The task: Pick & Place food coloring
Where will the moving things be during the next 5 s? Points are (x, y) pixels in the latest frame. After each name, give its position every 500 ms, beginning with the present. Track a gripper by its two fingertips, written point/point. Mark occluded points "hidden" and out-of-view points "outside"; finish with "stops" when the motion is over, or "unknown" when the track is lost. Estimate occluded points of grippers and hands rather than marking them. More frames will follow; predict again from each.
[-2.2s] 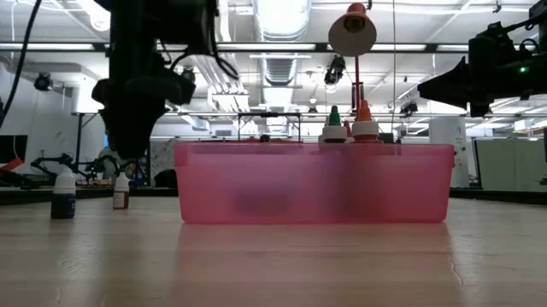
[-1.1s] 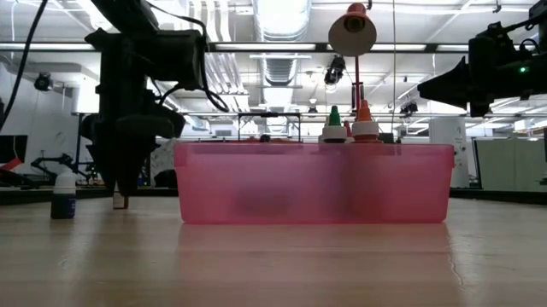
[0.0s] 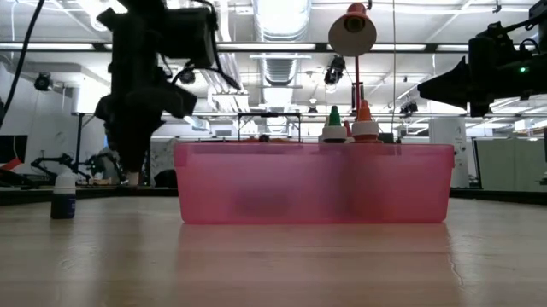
red food coloring bottle: (133, 168) (144, 96) (156, 61) (190, 64) (232, 98) (245, 126) hidden hidden hidden hidden hidden
robot's left gripper: (146, 169)/(147, 168) (152, 99)/(152, 98) (150, 51)/(150, 48) (196, 58)/(196, 55) (238, 97)/(238, 96) (256, 131)/(256, 130) (260, 147)/(260, 147) (263, 151)/(266, 150) (274, 159)/(278, 158) (283, 162)/(286, 161) (293, 160)/(294, 160)

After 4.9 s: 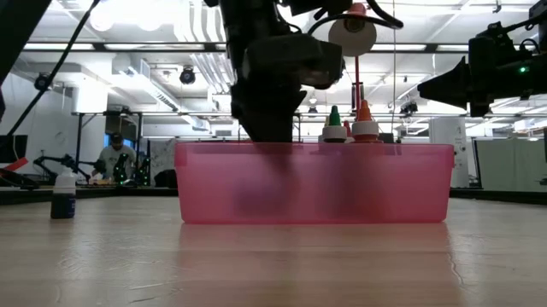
robot's left gripper: (293, 159)/(295, 159) (294, 161)/(294, 161) (289, 176)/(288, 176) (292, 182)/(292, 182) (285, 180)/(285, 182) (284, 178)/(283, 181) (286, 164)/(287, 168) (284, 107)/(293, 107) (245, 77)/(268, 70) (177, 60)/(208, 52) (99, 106)/(137, 100)

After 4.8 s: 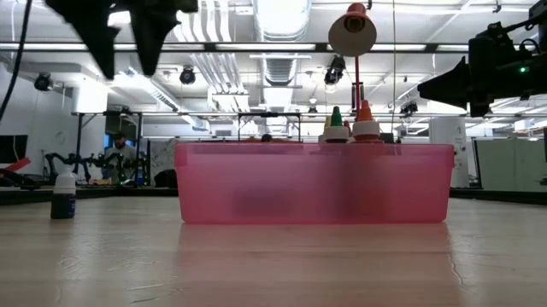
blue food coloring bottle: (64, 194) (64, 194) (64, 194) (64, 194) (70, 183) (101, 131) (132, 79) (165, 33) (204, 62) (243, 116) hidden
robot's left gripper: (123, 78)/(157, 74) (80, 150)/(121, 143) (58, 180)/(98, 178) (61, 198)/(100, 197) (70, 198)/(87, 198) (81, 190)/(86, 189) (135, 98)/(139, 96) (174, 34)/(178, 31) (210, 58)/(215, 56) (255, 113)/(262, 112) (248, 153)/(255, 153)

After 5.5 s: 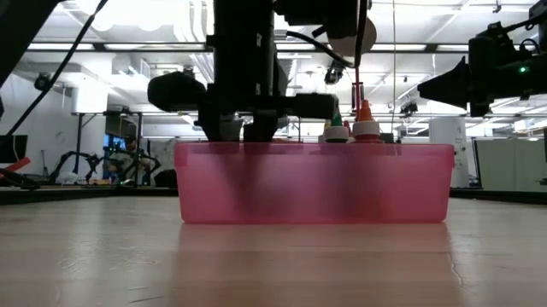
robot's left gripper: (250, 176)/(257, 176) (252, 192)/(263, 192) (237, 173)/(265, 173) (224, 116)/(257, 109) (142, 67)/(171, 60) (12, 44)/(44, 39) outside outside outside outside outside

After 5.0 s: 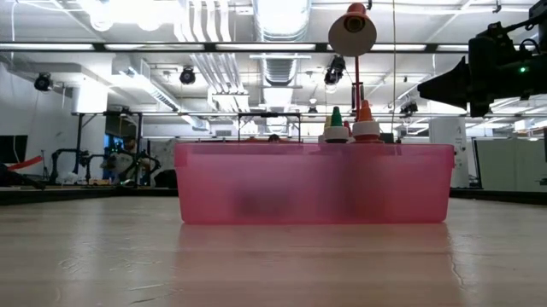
dark green food coloring bottle: hidden hidden hidden (199, 62) (232, 102) hidden hidden hidden hidden hidden hidden
robot's left gripper: outside outside (16, 41)/(26, 39) (187, 57)/(194, 54) (247, 98)/(251, 95) (273, 133)/(276, 131) (278, 161)/(282, 160) (281, 167)/(284, 167) (274, 178)/(277, 178) (279, 178)/(282, 178) (276, 177)/(287, 177)

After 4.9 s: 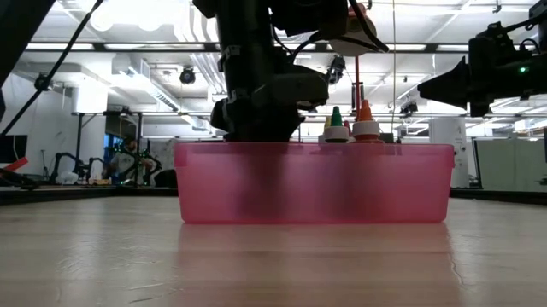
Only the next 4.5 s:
robot's left gripper: (277, 177)/(286, 177) (277, 153)/(289, 150) (280, 62)/(286, 49) (194, 64)/(185, 50) (124, 120)/(111, 112) (88, 163)/(75, 157) (80, 175)/(68, 168) (110, 138)/(102, 132) (119, 115)/(118, 109) (119, 113)/(117, 109)

